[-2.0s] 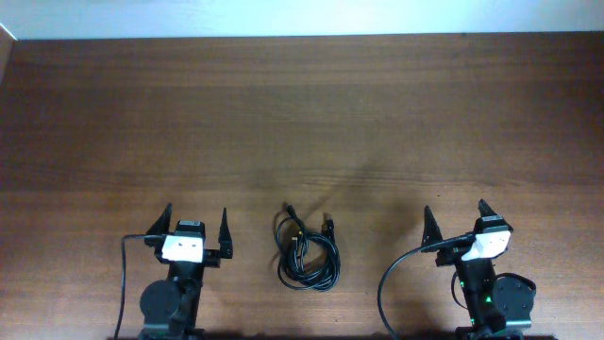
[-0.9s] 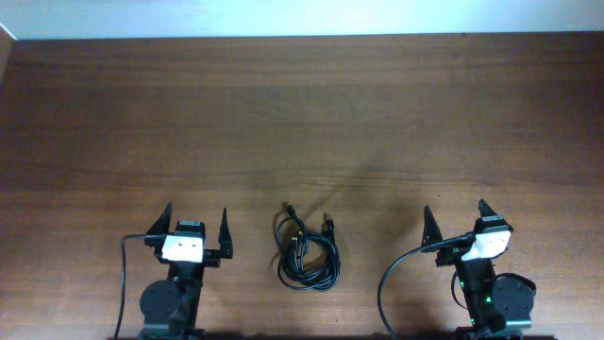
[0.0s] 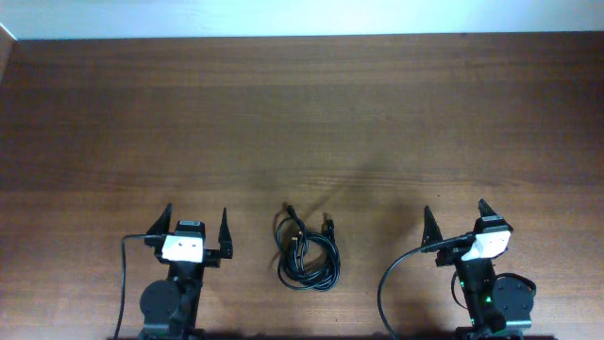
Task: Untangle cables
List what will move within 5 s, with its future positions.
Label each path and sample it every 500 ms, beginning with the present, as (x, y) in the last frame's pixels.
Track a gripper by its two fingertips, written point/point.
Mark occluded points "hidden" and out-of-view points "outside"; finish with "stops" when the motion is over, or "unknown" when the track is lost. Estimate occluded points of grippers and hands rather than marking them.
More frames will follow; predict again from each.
black cable bundle: (308, 255) (308, 255) (308, 255) (308, 255) (308, 255) (308, 255) (308, 255) (308, 249) (308, 239) (300, 212) (310, 217)
robot's left gripper: (173, 204)/(224, 209) (178, 201)/(229, 208) (197, 204)/(245, 220) (238, 188)/(277, 214) (248, 200)/(284, 227) (263, 204)/(285, 235) (268, 218)/(283, 245) (277, 232)/(279, 235) (278, 235)/(278, 235) (278, 193)/(278, 193) (281, 193)/(281, 193)
robot's right gripper: (428, 208)/(478, 201) (428, 208)/(478, 201) (428, 208)/(478, 202) (429, 207)/(479, 202) (429, 207)/(479, 202) (429, 207)/(479, 202) (429, 207)/(479, 202) (429, 207)/(479, 202) (429, 207)/(479, 202) (429, 207)/(479, 202) (419, 226)/(463, 209)

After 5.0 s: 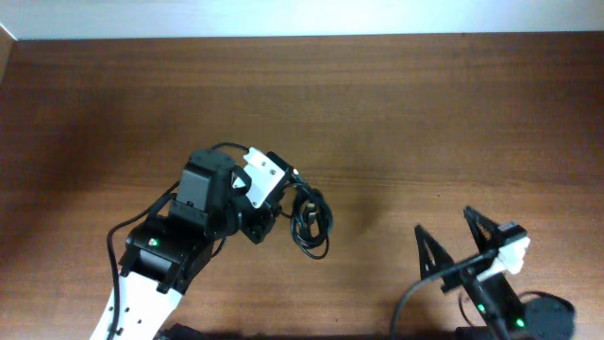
black cable bundle: (310, 217) (350, 229) (367, 234) (371, 230) (371, 223) (372, 216) (347, 190) (394, 213) (413, 225) (411, 226) (396, 230)
robot's left gripper: (281, 193)/(281, 193) (322, 198)/(322, 198) (349, 207)/(349, 207) (359, 210)/(359, 210) (358, 187)/(358, 187) (350, 183)/(350, 183) (317, 166)/(317, 166) (375, 178)/(375, 178) (402, 190)/(402, 190) (386, 160)/(386, 160) (348, 197)/(348, 197)
robot's right gripper: (419, 226)/(463, 209) (404, 260)/(430, 225) (384, 252)/(396, 226) (389, 240)/(390, 237) (390, 238)/(390, 238) (384, 246)/(402, 217) (384, 243)/(408, 216) (381, 262)/(396, 221) (381, 276)/(391, 226) (384, 261)/(389, 235) (384, 262)/(389, 237)

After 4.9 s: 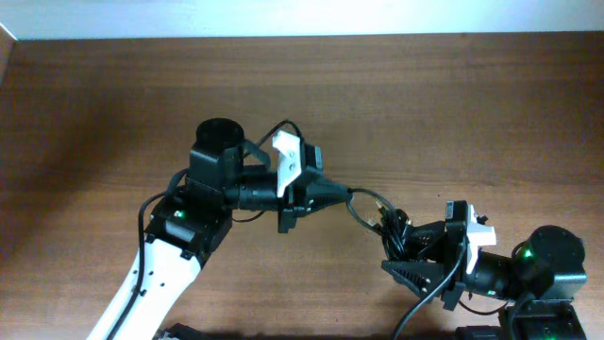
black cable bundle: (396, 230) (393, 230) (394, 229) (394, 230) (402, 230) (383, 211) (373, 202) (371, 200) (360, 184) (363, 184) (377, 198)
robot's left gripper: (350, 191)/(350, 191) (317, 180)/(322, 190) (328, 189)/(339, 237) (367, 192)/(371, 238) (376, 198)/(376, 198) (357, 187)/(357, 187) (341, 179)/(341, 179) (341, 181)/(341, 181) (324, 163)/(324, 163) (324, 154)/(324, 154) (372, 183)/(372, 183)
robot's right gripper: (384, 262)/(389, 236) (384, 262)/(389, 237) (386, 256)/(390, 231) (386, 259)/(389, 234) (385, 272)/(390, 225) (383, 257)/(395, 220) (379, 260)/(395, 223) (381, 251)/(396, 222) (376, 248)/(386, 222) (384, 232)/(403, 203) (413, 204)/(456, 175)

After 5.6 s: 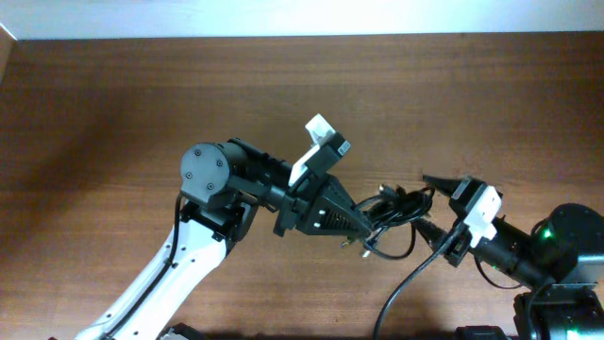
black cable bundle: (394, 215) (377, 214) (379, 202) (394, 175) (398, 167) (394, 172) (388, 176) (385, 177) (384, 179) (381, 189) (378, 200)
robot's left gripper: (368, 232)/(368, 232) (328, 171)/(323, 185) (317, 151)/(308, 183) (354, 170)/(339, 214) (378, 166)/(378, 168) (316, 143)/(316, 143) (307, 147)/(301, 171) (309, 149)/(307, 172) (333, 170)/(333, 170) (302, 131)/(302, 132) (318, 152)/(309, 189)
robot's right gripper: (400, 208)/(422, 177) (403, 208)/(405, 206) (418, 182)/(419, 181) (427, 164)/(427, 164) (423, 175)/(424, 175) (419, 191)/(420, 190) (415, 194)/(416, 194) (417, 178)/(418, 177) (416, 180)/(417, 179) (412, 193)/(413, 192) (407, 194)/(408, 193)

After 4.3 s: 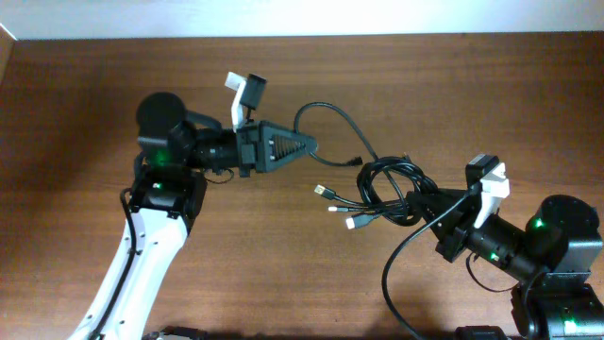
black cable bundle: (382, 184) (379, 195) (376, 207) (373, 213) (374, 212) (365, 196) (363, 189) (361, 195) (361, 202) (368, 206) (374, 210)
robot's left gripper: (314, 144)/(314, 144) (302, 135)/(301, 166) (338, 158)/(329, 202) (373, 175)/(368, 212) (374, 184)/(373, 188) (344, 162)/(344, 164) (359, 166)/(359, 168) (331, 168)/(330, 171) (349, 170)/(349, 173) (367, 185)/(366, 187) (356, 174)/(355, 177)
robot's right gripper: (413, 191)/(414, 191) (408, 197)/(408, 197) (400, 207)/(400, 207) (399, 210)/(399, 210) (398, 212)/(401, 209) (394, 211)/(409, 184) (388, 222)/(399, 199) (402, 190)/(424, 179) (400, 195)/(422, 184) (398, 186)/(420, 179) (413, 188)/(439, 183)

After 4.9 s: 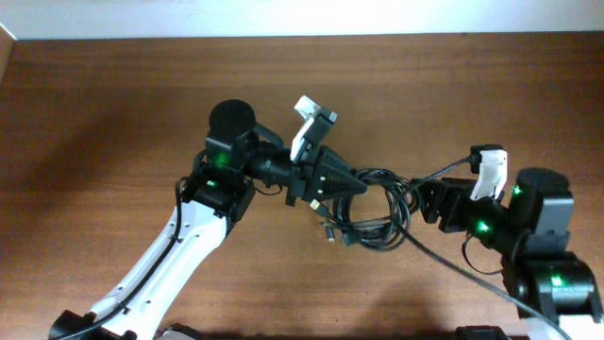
black cable bundle: (373, 210) (377, 210) (382, 209) (382, 204) (372, 193) (383, 210) (387, 211) (388, 213) (391, 229) (388, 228) (376, 209)
robot's left gripper: (366, 185)/(365, 188) (360, 175)/(360, 178) (372, 189)/(371, 192) (372, 183)/(372, 185) (352, 164)/(353, 166) (373, 187)/(374, 190) (376, 186)/(377, 188) (378, 193)/(378, 196) (391, 213)/(391, 216) (387, 216)/(386, 219) (363, 191)/(363, 193)
robot's right gripper: (413, 182)/(440, 181) (410, 194)/(435, 181) (436, 183)/(470, 181) (415, 204)/(444, 197) (411, 205)/(439, 197) (417, 194)/(453, 183) (413, 193)/(446, 184) (413, 193)/(448, 183) (419, 187)/(455, 181) (424, 188)/(459, 187) (430, 198)/(466, 195)

